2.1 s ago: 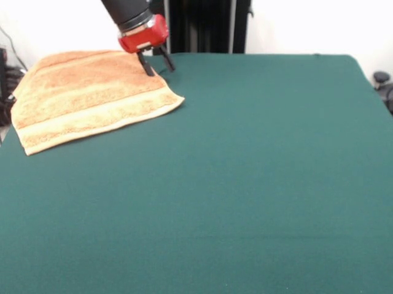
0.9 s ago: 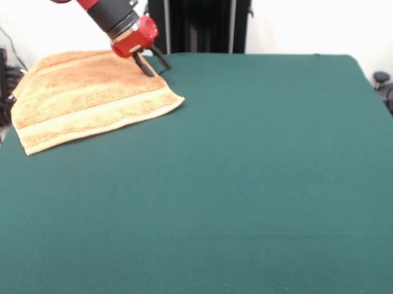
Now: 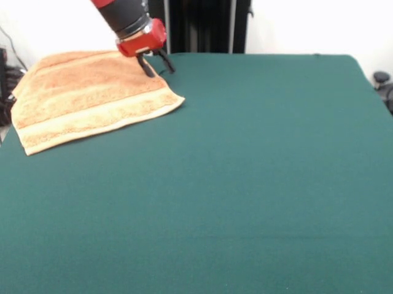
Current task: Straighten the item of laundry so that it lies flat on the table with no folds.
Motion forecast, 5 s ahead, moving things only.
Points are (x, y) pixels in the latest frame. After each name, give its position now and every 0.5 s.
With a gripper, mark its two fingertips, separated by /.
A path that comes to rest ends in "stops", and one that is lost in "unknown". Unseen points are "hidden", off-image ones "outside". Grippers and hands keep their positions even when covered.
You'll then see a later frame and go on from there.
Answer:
orange towel: (87, 96) (87, 96) (87, 96) (88, 97) (92, 101) (98, 104) (100, 105) (101, 106) stops
gripper: (169, 72)/(155, 76) (172, 77)/(156, 77) (173, 75)/(156, 76) (176, 75)/(159, 79) (184, 81)/(167, 87) (193, 91)/(176, 99) (194, 93)/(178, 102) (194, 94)/(179, 104) (211, 106)/(195, 115) (231, 118)/(213, 127) (234, 120)/(214, 127)

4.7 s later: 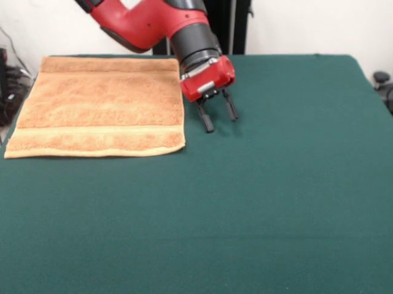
gripper: (232, 119)/(214, 128) (231, 120)/(211, 126) (206, 120)/(186, 126) (196, 117)/(176, 123) (193, 117)/(173, 123) (192, 117)/(174, 125) (191, 113)/(179, 123) (232, 89)/(223, 100) (236, 79)/(226, 91) (203, 83)/(191, 93) (193, 83)/(182, 93)

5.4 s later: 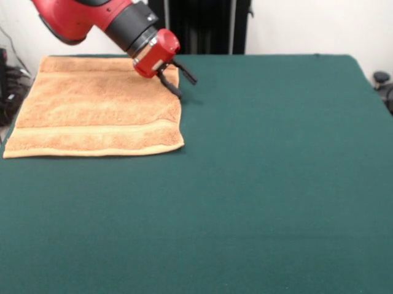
orange towel: (101, 106) (101, 106) (101, 106) (98, 106) (91, 105) (83, 104) (75, 103) (71, 103) stops
gripper: (192, 83)/(181, 92) (191, 81)/(180, 91) (199, 84)/(184, 93) (190, 87)/(172, 94) (158, 87)/(139, 91) (145, 85)/(126, 89) (136, 82)/(120, 85) (130, 73)/(115, 75) (128, 64)/(113, 67) (123, 61)/(108, 64) (123, 59)/(108, 62)

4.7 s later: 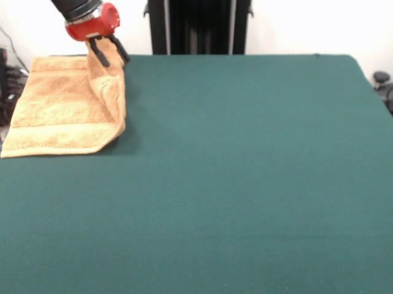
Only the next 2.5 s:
orange towel: (71, 101) (71, 101) (72, 100) (73, 100) (77, 100) (96, 104)
gripper: (123, 61)/(109, 64) (122, 58)/(108, 61) (121, 55)/(107, 59) (118, 44)/(104, 48) (101, 44)/(87, 48) (84, 48)/(69, 52)

